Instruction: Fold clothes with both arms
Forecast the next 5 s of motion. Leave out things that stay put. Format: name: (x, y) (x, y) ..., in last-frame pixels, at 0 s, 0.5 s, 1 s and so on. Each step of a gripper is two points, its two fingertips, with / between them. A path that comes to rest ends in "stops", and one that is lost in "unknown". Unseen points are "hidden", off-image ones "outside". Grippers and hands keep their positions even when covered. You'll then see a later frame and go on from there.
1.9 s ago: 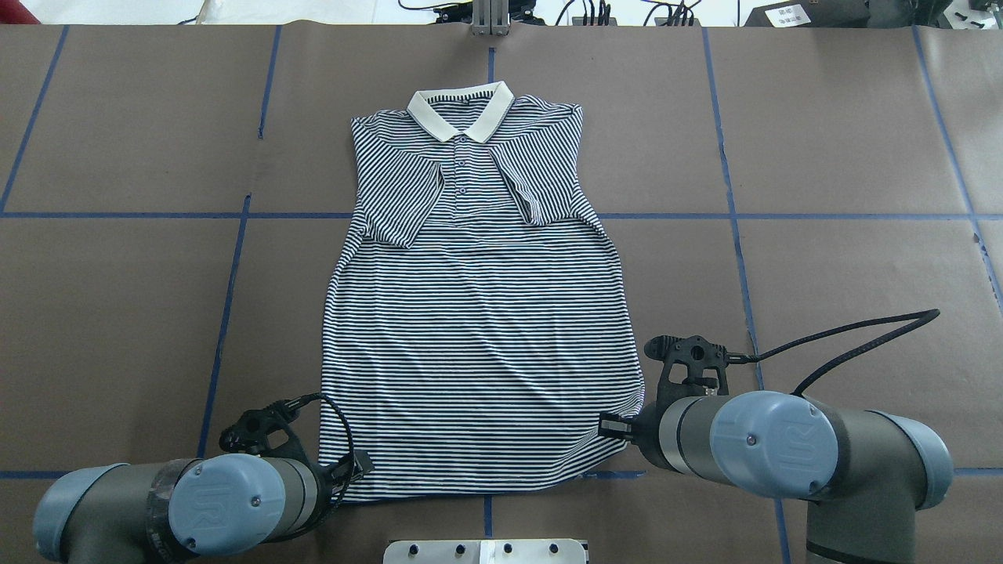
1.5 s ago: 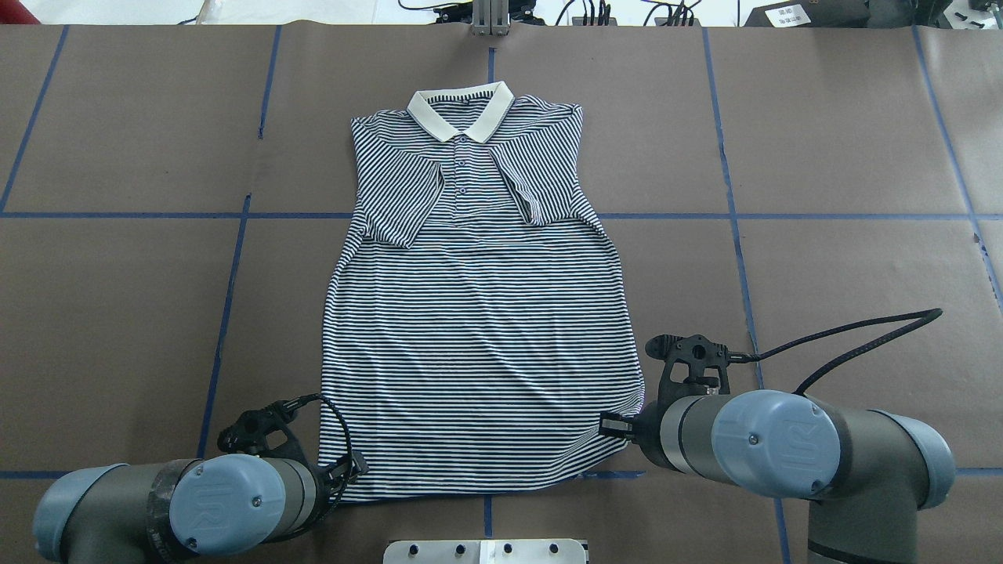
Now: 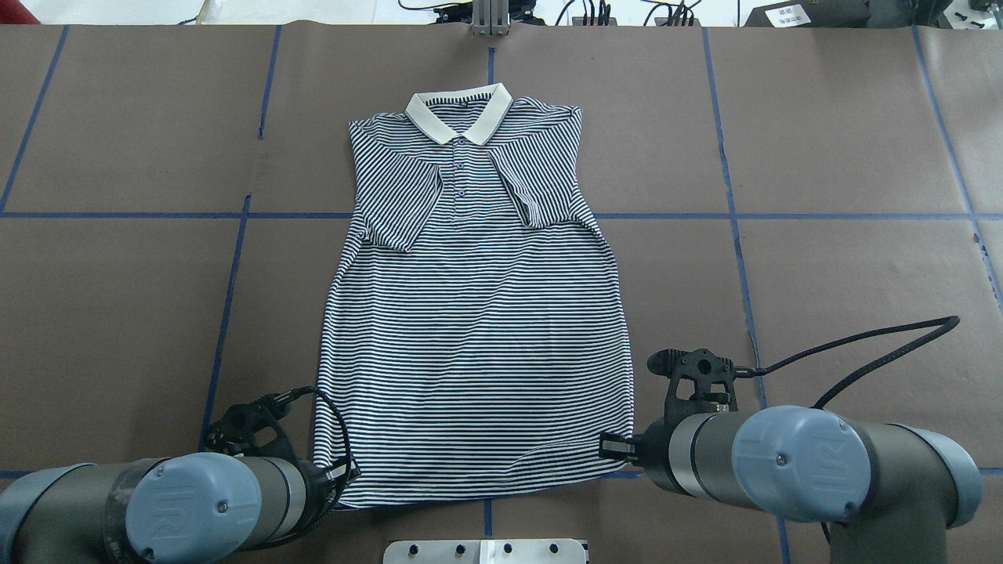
striped polo shirt: (472, 316) (481, 356) (487, 385) (486, 318) (487, 290) (483, 276) (479, 262) (482, 249) stops
robot's left gripper: (331, 489)/(332, 488) (319, 531)/(321, 530) (310, 552)/(312, 552) (313, 430)/(314, 429) (303, 318)/(304, 318) (326, 220)/(327, 220) (319, 185)/(320, 185) (327, 180)/(328, 179) (335, 175)/(336, 175) (339, 175)/(348, 170) (325, 179)/(366, 159)
robot's right gripper: (620, 452)/(622, 452) (644, 553)/(646, 553) (669, 534)/(671, 534) (632, 391)/(634, 391) (636, 244)/(638, 244) (616, 203)/(618, 203) (609, 172)/(611, 172) (620, 144)/(621, 145) (615, 142)/(617, 142) (606, 148)/(612, 149) (586, 145)/(633, 156)

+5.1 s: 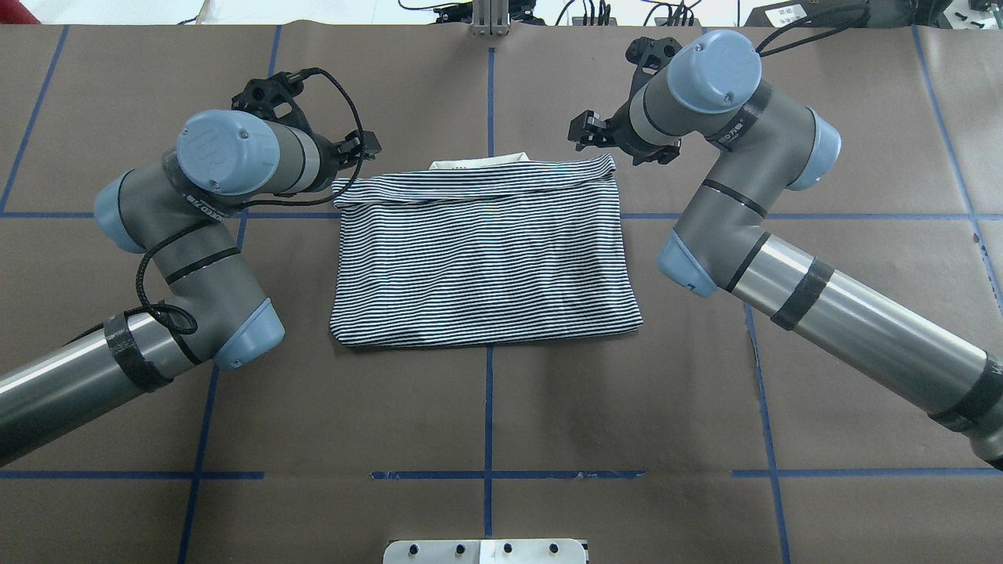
striped polo shirt: (483, 254) (483, 254) (483, 254) (483, 254) (483, 254) (484, 254) (513, 278) (572, 331) (585, 355) (596, 380) (600, 389)
robot's left gripper: (321, 179)/(368, 156) (323, 178)/(375, 153) (331, 174)/(383, 148) (335, 175)/(387, 149) (336, 175)/(388, 149) (339, 174)/(391, 147) (343, 174)/(396, 147) (359, 192)/(412, 165) (378, 221)/(430, 193) (391, 328)/(444, 297) (402, 424)/(447, 388)
robot's right gripper: (580, 148)/(632, 161) (584, 210)/(636, 226) (602, 277)/(654, 294) (606, 303)/(655, 318) (609, 317)/(647, 328) (623, 327)/(630, 330) (651, 339)/(652, 339) (716, 442)/(717, 442) (724, 543)/(738, 547) (675, 482)/(728, 501) (641, 403)/(699, 430)

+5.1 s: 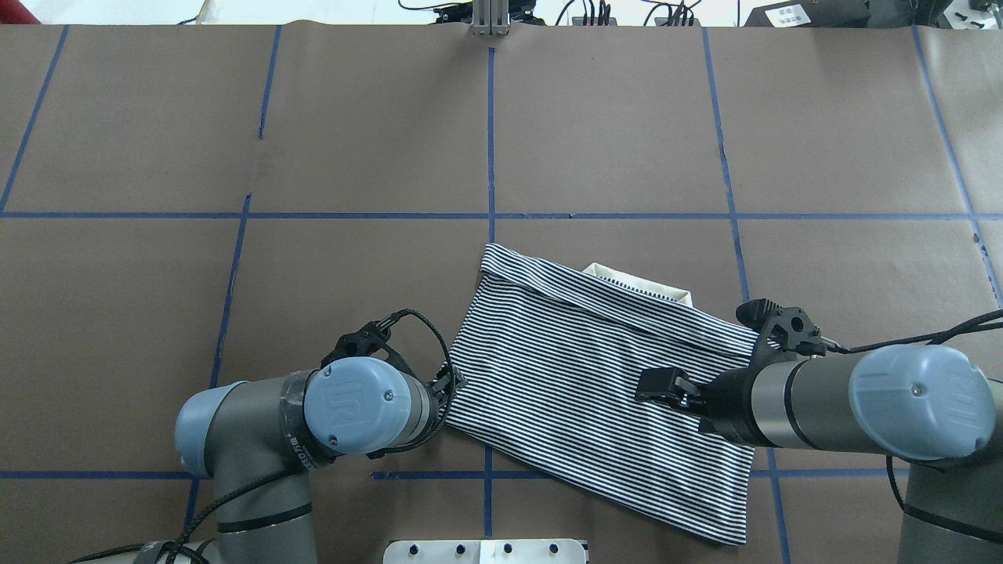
striped polo shirt: (600, 389) (600, 389) (600, 389) (597, 384) (570, 367) (525, 327) (488, 285) (480, 277) stops
robot's left gripper: (405, 429)/(450, 393) (423, 432)/(465, 395) (436, 422)/(457, 402) (443, 398)/(445, 397) (410, 319)/(412, 318) (392, 217)/(393, 216) (417, 149)/(419, 149) (394, 132)/(413, 124) (343, 139)/(395, 124) (322, 167)/(381, 154) (312, 183)/(371, 170)
robot's right gripper: (639, 394)/(697, 422) (641, 384)/(699, 413) (642, 383)/(699, 412) (643, 383)/(701, 412) (644, 381)/(701, 409) (643, 379)/(699, 407) (640, 379)/(697, 407) (626, 367)/(682, 394) (607, 342)/(666, 355) (554, 332)/(617, 331) (541, 367)/(601, 361)

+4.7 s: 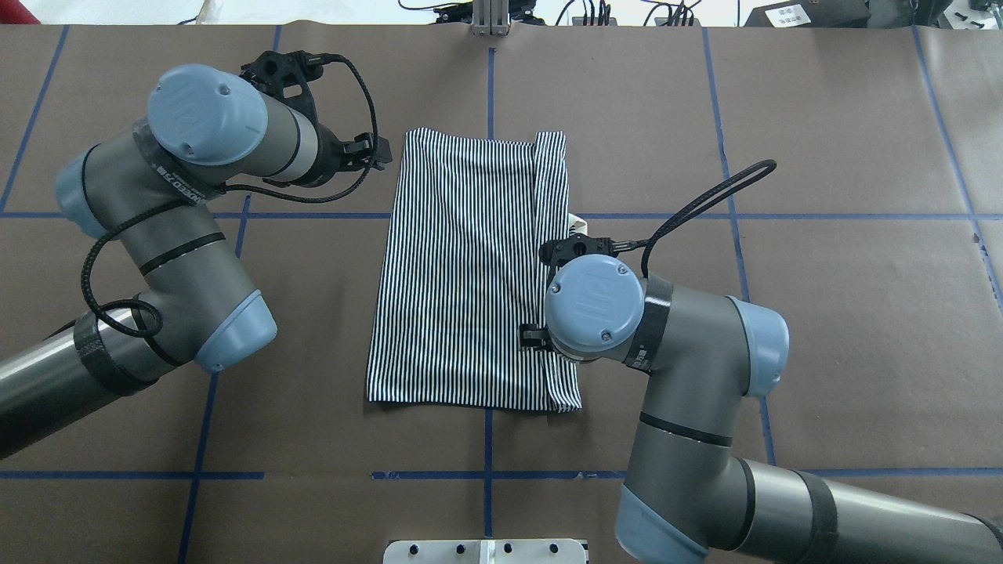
robot's right gripper: (545, 344)/(608, 341) (540, 374)/(600, 368) (546, 384)/(605, 375) (556, 385)/(615, 374) (575, 378)/(633, 366) (617, 379)/(677, 366) (582, 367)/(641, 350) (555, 364)/(604, 350) (580, 384)/(602, 378) (582, 398)/(603, 392) (581, 396)/(601, 391)

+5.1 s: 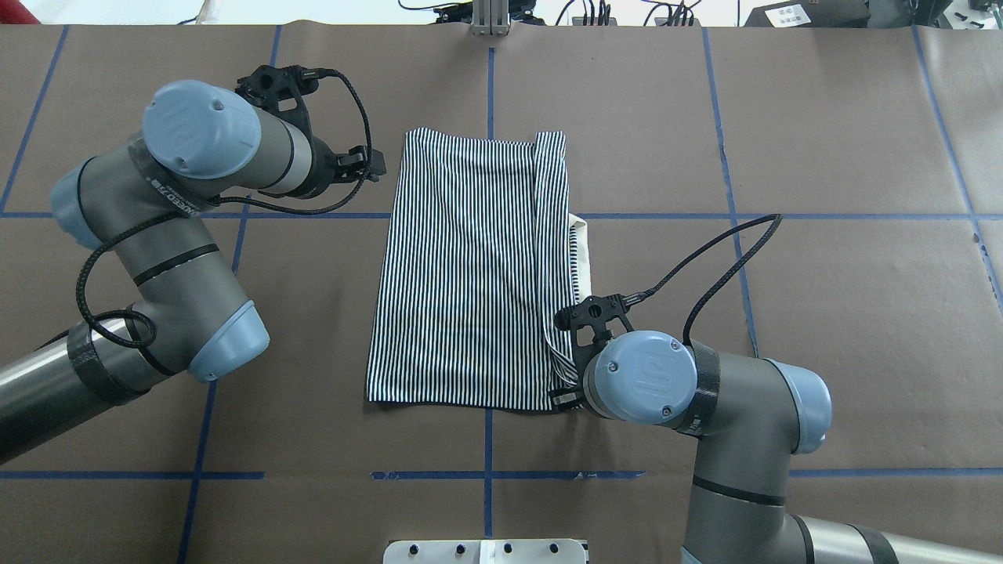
robot's right gripper: (582, 394)/(602, 388) (584, 390)/(605, 384) (584, 392)/(605, 386) (584, 393)/(605, 387) (586, 393)/(602, 389) (592, 390)/(593, 390) (595, 387)/(596, 387) (598, 411)/(598, 411) (591, 424)/(603, 429) (581, 375)/(631, 385) (567, 338)/(626, 332)

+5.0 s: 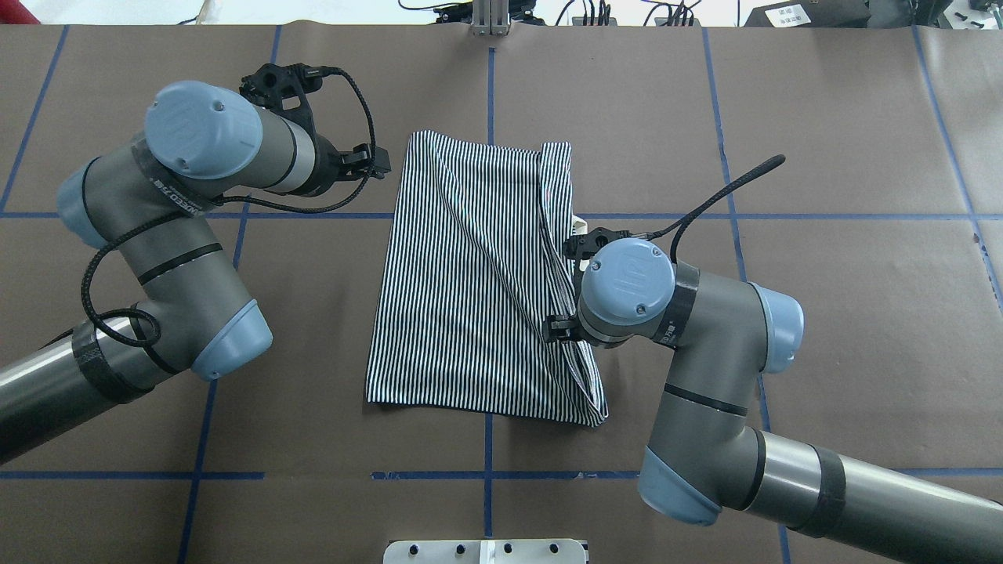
striped polo shirt: (483, 282) (483, 282) (483, 282) (483, 282) (485, 282) (491, 281) (497, 280) (511, 279) stops
robot's right gripper: (567, 338)/(626, 333) (572, 349)/(629, 334) (561, 366)/(617, 350) (566, 372)/(622, 355) (575, 366)/(631, 350) (589, 360)/(645, 344) (607, 344)/(662, 328) (625, 329)/(681, 314) (680, 328)/(737, 309) (701, 303)/(757, 279) (580, 235)/(634, 213)

